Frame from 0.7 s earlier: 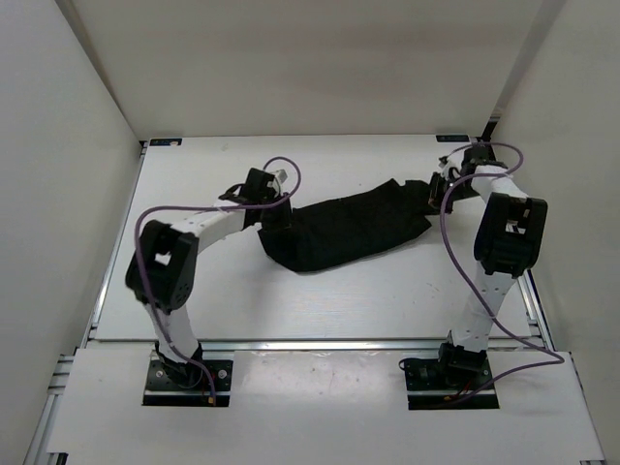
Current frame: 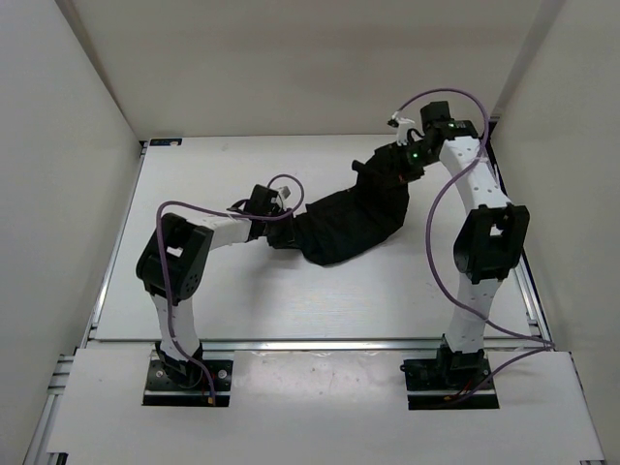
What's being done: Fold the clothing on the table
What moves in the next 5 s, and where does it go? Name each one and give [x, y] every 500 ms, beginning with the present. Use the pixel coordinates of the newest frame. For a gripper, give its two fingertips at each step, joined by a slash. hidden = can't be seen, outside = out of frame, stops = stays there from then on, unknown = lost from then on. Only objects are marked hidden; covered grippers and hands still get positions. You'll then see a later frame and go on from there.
black pleated skirt: [353, 211] [342, 218] [336, 228] [331, 225] [332, 225] [335, 227] [323, 225] stops
robot's left gripper: [298, 247]/[303, 246] [302, 247]/[307, 246] [299, 253]/[304, 252] [276, 234]/[277, 234] [375, 198]/[375, 198] [359, 252]/[359, 252] [334, 250]/[334, 250] [304, 232]/[304, 232] [292, 241]/[292, 241] [323, 190]/[323, 190] [287, 240]/[287, 240]
robot's right gripper: [385, 187]/[385, 187] [356, 192]/[356, 192] [318, 242]/[327, 233] [378, 185]/[378, 185] [372, 220]/[372, 220] [366, 238]/[366, 238] [364, 232]/[364, 232] [344, 214]/[344, 214] [337, 231]/[337, 231] [380, 183]/[380, 183] [407, 195]/[407, 195]

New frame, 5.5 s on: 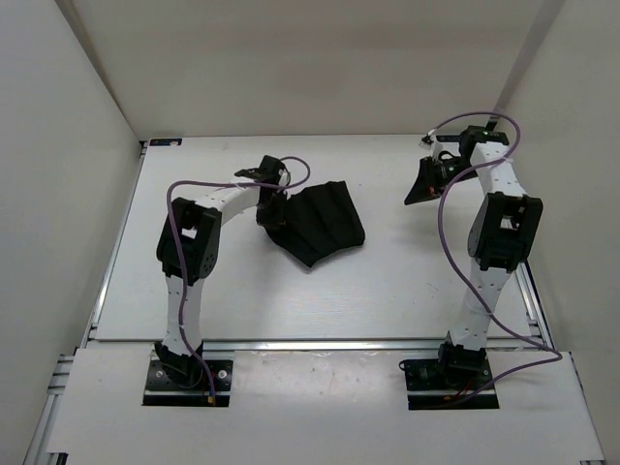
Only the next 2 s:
robot's left gripper: [278, 231]/[278, 231] [264, 192]/[270, 193] [279, 219]/[307, 224] [246, 226]/[277, 224] [218, 240]/[249, 234]
robot's right gripper: [404, 203]/[404, 203] [406, 208]/[406, 208] [391, 203]/[405, 205] [391, 209]/[416, 210] [374, 205]/[400, 206]

